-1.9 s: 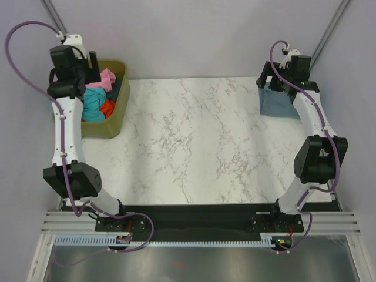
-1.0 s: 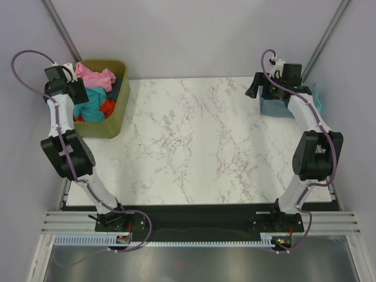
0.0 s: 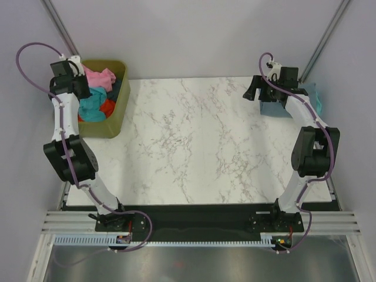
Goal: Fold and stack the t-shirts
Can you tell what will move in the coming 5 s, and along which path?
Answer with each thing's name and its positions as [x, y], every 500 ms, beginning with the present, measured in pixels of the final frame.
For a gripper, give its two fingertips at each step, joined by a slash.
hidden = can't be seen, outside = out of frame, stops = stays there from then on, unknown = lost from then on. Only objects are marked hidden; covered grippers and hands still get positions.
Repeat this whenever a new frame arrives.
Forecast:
turquoise t-shirt: [90, 105] [111, 88] [161, 103] [200, 137] [201, 145] [201, 145] [201, 145] [203, 140] [228, 110] [230, 105] [227, 105]
robot's left gripper: [89, 93]/[89, 93] [120, 52]/[120, 52] [174, 55]/[174, 55] [195, 72]/[201, 77] [171, 128]/[181, 133] [165, 152]/[175, 155] [164, 150]/[174, 153] [166, 142]/[176, 146] [178, 133]/[185, 142] [189, 148]/[195, 157] [201, 159]/[206, 170]
robot's right gripper: [244, 96]/[258, 97] [245, 86]/[260, 86] [248, 87]/[262, 88] [250, 95]/[264, 95] [240, 113]/[251, 114] [230, 118]/[237, 123] [216, 123]/[221, 127] [222, 103]/[222, 103] [238, 50]/[238, 50] [237, 47]/[237, 47] [235, 52]/[235, 52]

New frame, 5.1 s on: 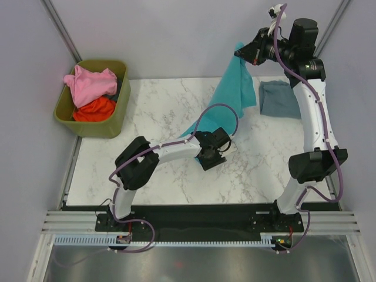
turquoise t-shirt: [227, 105] [227, 107] [230, 121] [225, 142] [219, 139] stops
robot's left gripper: [203, 157]/[207, 168] [204, 159]/[204, 159] [172, 109]/[172, 109] [167, 122]/[167, 122] [175, 112]/[175, 112] [160, 99]/[175, 108] [161, 109]/[176, 118] [161, 114]/[175, 123] [161, 114]/[175, 123] [160, 114]/[174, 123] [159, 128]/[170, 135]
robot's right gripper: [235, 53]/[235, 53] [243, 53]/[243, 53] [275, 67]/[275, 67] [259, 86]/[259, 86] [251, 103]/[252, 104] [257, 116]/[263, 110] [247, 152]/[247, 145] [241, 150]/[240, 143] [241, 152]/[240, 145] [237, 147]/[237, 146] [237, 141]/[237, 141]

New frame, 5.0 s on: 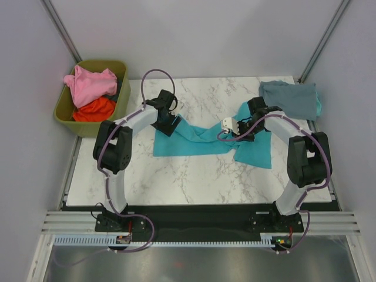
turquoise t-shirt: [219, 139] [219, 139] [219, 139] [219, 139] [219, 139] [218, 138] [211, 111] [216, 106] [225, 129] [217, 159] [209, 158]
robot's left gripper: [159, 129]/[170, 136] [161, 124]/[170, 130] [157, 127]/[164, 132] [156, 128]/[162, 133] [158, 124]/[161, 127] [159, 120]/[159, 120] [140, 81]/[140, 81] [103, 60]/[103, 60] [80, 64]/[80, 64] [140, 108]/[140, 108] [150, 116]/[150, 116]
robot's right gripper: [237, 141]/[237, 141] [237, 140]/[237, 140] [236, 139]/[236, 139] [236, 140]/[236, 140] [233, 140]/[233, 140] [236, 127]/[236, 127] [298, 49]/[298, 49] [333, 58]/[333, 58] outside [302, 77]/[302, 77] [259, 95]/[259, 95]

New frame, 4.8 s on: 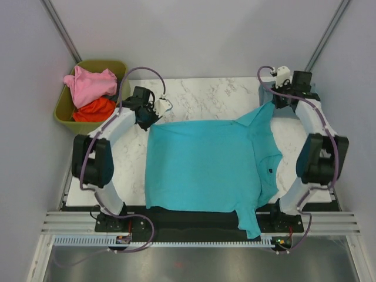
turquoise t-shirt: [210, 166] [206, 146] [203, 140] [201, 124] [227, 87] [228, 103] [226, 124] [226, 116] [226, 105] [223, 119] [215, 159]
robot's left gripper: [149, 125]/[149, 125] [148, 105]/[148, 105] [145, 103]/[145, 103] [143, 85]/[143, 85] [136, 64]/[136, 64] [115, 60]/[115, 60] [110, 51]/[110, 51] [123, 45]/[123, 45] [114, 58]/[114, 58] [91, 56]/[91, 56] [135, 96]/[135, 96]
robot's right gripper: [272, 100]/[272, 100] [251, 87]/[251, 87] [249, 82]/[249, 82] [260, 65]/[260, 65] [304, 34]/[304, 34] [339, 61]/[339, 61] [355, 36]/[355, 36] [332, 35]/[332, 35] [345, 49]/[345, 49] outside [315, 82]/[315, 82]

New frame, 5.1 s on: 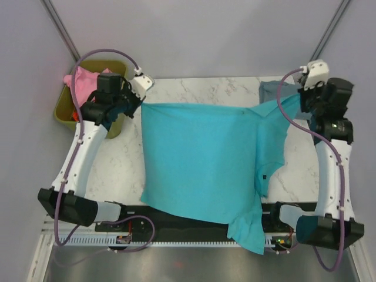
turquoise t-shirt: [213, 164] [206, 157] [202, 146] [202, 144] [201, 142] [201, 142] [201, 147] [201, 150] stops
robot's left gripper: [139, 103]/[139, 103] [146, 115]/[146, 115] [142, 109]/[142, 109] [139, 105]/[139, 105] [138, 102]/[138, 102] [138, 109]/[138, 109] [135, 118]/[135, 118] [136, 124]/[136, 124] [136, 128]/[136, 128] [136, 132]/[136, 132] [137, 135]/[137, 135]
robot's right gripper: [304, 93]/[304, 93] [264, 101]/[264, 101] [251, 91]/[251, 91] [246, 84]/[246, 84] [252, 83]/[252, 83] [253, 96]/[253, 96] [259, 104]/[259, 104] [260, 115]/[260, 115] [260, 119]/[260, 119] [259, 129]/[259, 129] [255, 133]/[260, 131]

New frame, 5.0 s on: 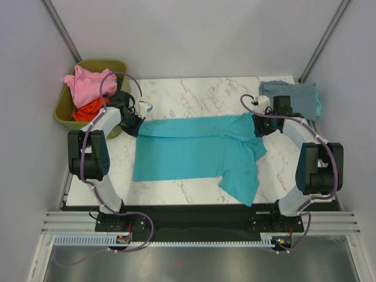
robot's left gripper: [137, 135]/[137, 135] [134, 126]/[134, 126] [135, 127]/[135, 127] [135, 128]/[135, 128] [126, 123]/[141, 131] [128, 122]/[144, 129] [146, 130]/[159, 140] [149, 136]/[161, 145] stops
robot's right gripper: [255, 133]/[260, 130] [255, 120]/[262, 116] [254, 119]/[261, 115] [254, 120]/[261, 115] [254, 119]/[261, 115] [248, 123]/[254, 119] [228, 141]/[231, 136] [227, 149]/[230, 145] [228, 137]/[230, 133] stops

